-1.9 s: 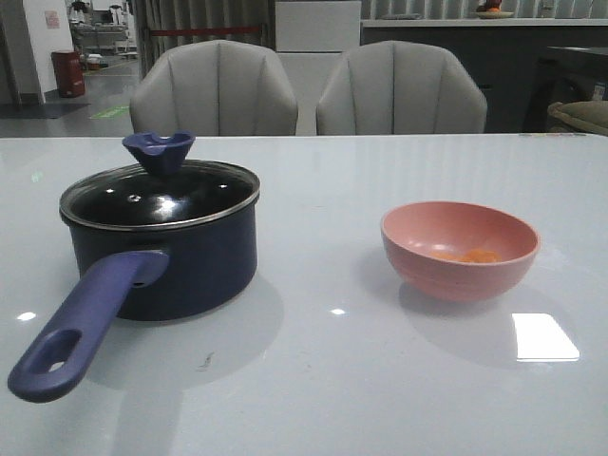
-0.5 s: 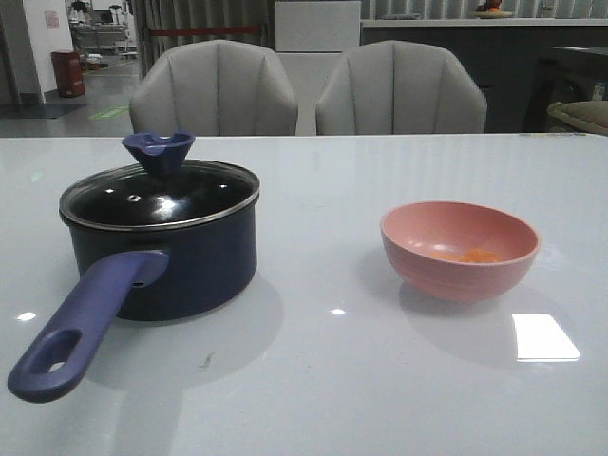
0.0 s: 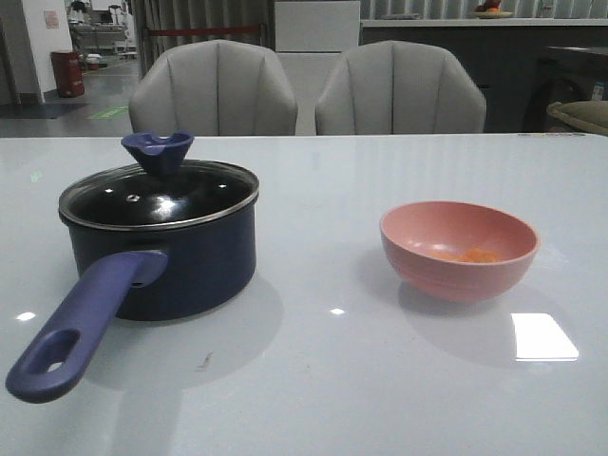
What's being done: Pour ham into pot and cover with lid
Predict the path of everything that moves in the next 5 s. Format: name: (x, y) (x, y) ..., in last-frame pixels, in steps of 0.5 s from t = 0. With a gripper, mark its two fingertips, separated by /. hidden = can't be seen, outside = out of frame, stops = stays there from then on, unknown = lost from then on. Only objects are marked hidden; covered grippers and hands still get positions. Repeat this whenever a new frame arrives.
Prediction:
glass lid with blue knob: (160, 188) (160, 188) (160, 188) (160, 188) (160, 188) (160, 188) (160, 189) (158, 179) (85, 127) (17, 149) (2, 228)
robot's left gripper: outside outside outside outside (142, 133)/(212, 127) (169, 173)/(235, 170) (186, 204)/(248, 199) (193, 202)/(241, 198) (143, 128)/(194, 125) outside outside

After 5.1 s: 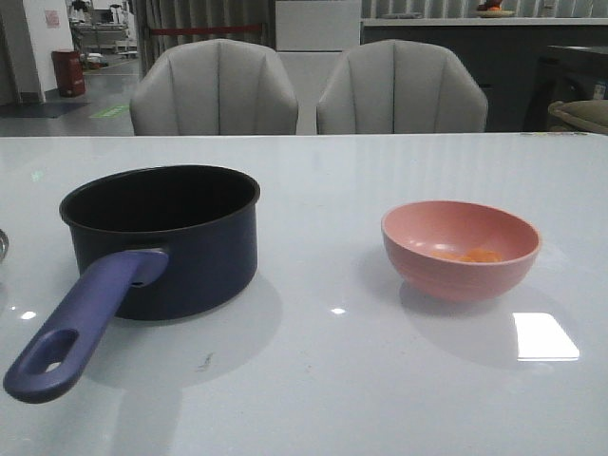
glass lid with blue knob: (2, 245) (4, 271) (5, 276) stops
pink bowl: (461, 250) (461, 250) (461, 250) (461, 250) (461, 250) (461, 250) (461, 250) (461, 250) (461, 250) (461, 250) (467, 237)
orange ham slices: (468, 258) (468, 258) (468, 258) (468, 258) (468, 258) (468, 258) (468, 258) (468, 258) (468, 258) (468, 258) (470, 246)
robot's right gripper: outside outside outside outside outside outside outside outside (586, 121)/outside (504, 194)/(554, 199) (507, 204)/(528, 206)

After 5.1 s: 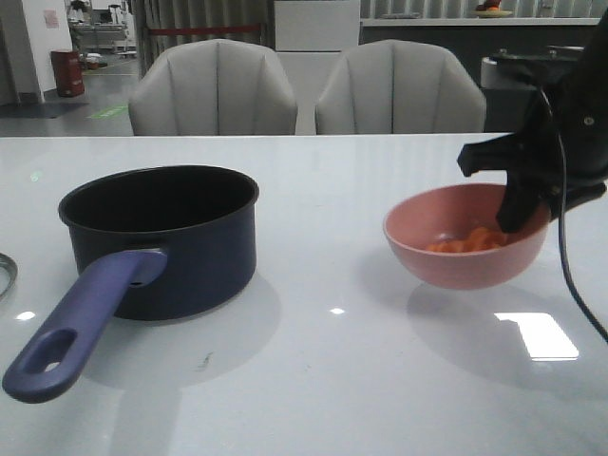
pink bowl: (467, 236) (310, 182) (158, 124) (145, 79) (147, 91) (141, 108) (137, 70) (181, 60) (314, 103) (467, 180) (464, 203)
orange ham slices: (470, 244) (315, 196) (166, 145) (156, 125) (169, 151) (170, 195) hidden hidden hidden hidden hidden
robot's right gripper: (507, 194)/(528, 196) (351, 120)/(371, 121) (209, 64)/(229, 67) outside outside (163, 5)/outside outside outside (382, 39)/(399, 41) (501, 135)/(518, 136) (487, 195)/(505, 198)

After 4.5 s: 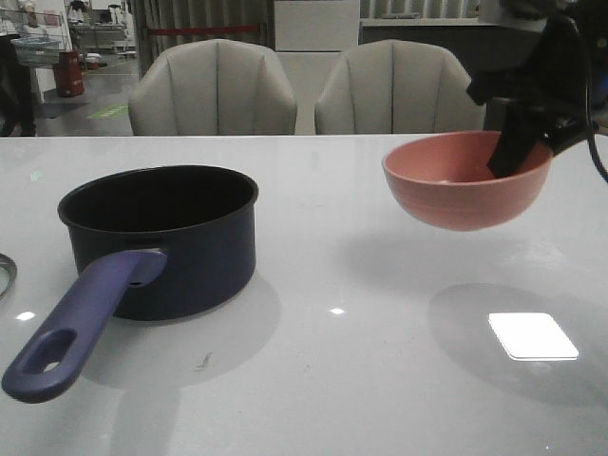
pink bowl: (467, 180) (464, 203) (460, 226) (456, 249) stops
robot's right gripper: (501, 133)/(518, 135) (487, 195)/(505, 197) (481, 181)/(519, 185) outside outside stops

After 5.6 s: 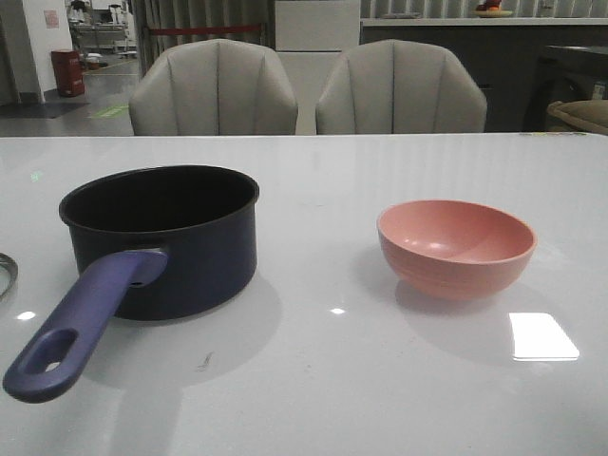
glass lid with blue knob: (5, 276) (6, 276) (8, 277) (9, 272) (8, 219) (32, 130) (119, 124) (159, 165) (161, 175) (159, 181) (161, 184)
robot's left gripper: outside outside outside outside outside outside/(27, 133) (149, 139)/(193, 135) (182, 173)/(224, 172) (190, 184)/(231, 182) (187, 193)/(229, 191) (177, 194)/(233, 192)

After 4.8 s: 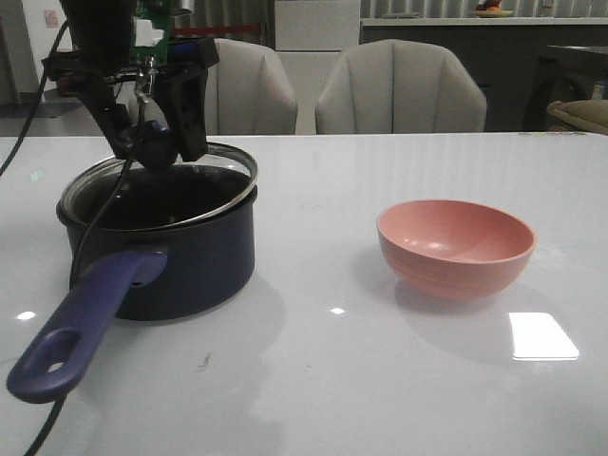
robot's left gripper: (185, 194)/(229, 192) (171, 192)/(230, 192) (160, 190)/(219, 193) (159, 157)/(217, 162) (139, 66)/(203, 67) outside outside outside stops

